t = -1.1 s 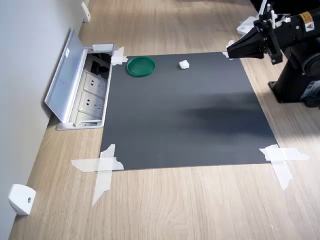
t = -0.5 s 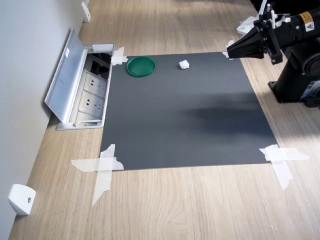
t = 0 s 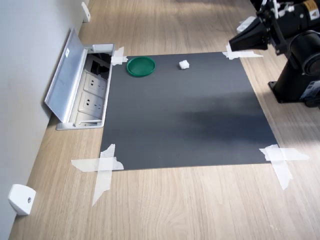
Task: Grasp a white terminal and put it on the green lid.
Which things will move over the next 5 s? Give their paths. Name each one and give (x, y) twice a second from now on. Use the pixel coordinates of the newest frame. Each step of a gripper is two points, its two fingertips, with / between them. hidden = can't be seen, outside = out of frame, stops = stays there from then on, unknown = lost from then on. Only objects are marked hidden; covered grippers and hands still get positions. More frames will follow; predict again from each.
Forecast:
gripper: (231, 48)/(231, 48) (217, 20)/(217, 20) (216, 41)/(216, 41) (220, 30)/(220, 30) (209, 21)/(204, 17) (211, 34)/(196, 23) (200, 46)/(186, 33) (197, 61)/(183, 48) (195, 70)/(182, 57) (190, 70)/(177, 57) (190, 72)/(178, 59)

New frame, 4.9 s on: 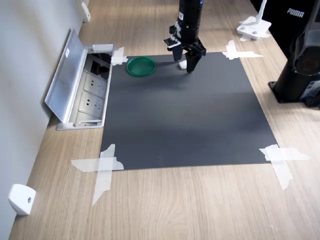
small white terminal: (184, 64) (184, 64) (181, 62) (169, 50) (157, 37) (151, 43) (147, 54) (143, 64) stops
gripper: (190, 72)/(178, 59) (188, 70)/(179, 61) (189, 70)/(181, 61) (189, 69)/(182, 63) (166, 45)/(160, 39) (149, 56)/(145, 50) (146, 67)/(141, 61) (149, 68)/(138, 56) (144, 11)/outside outside (211, 35)/(211, 35)

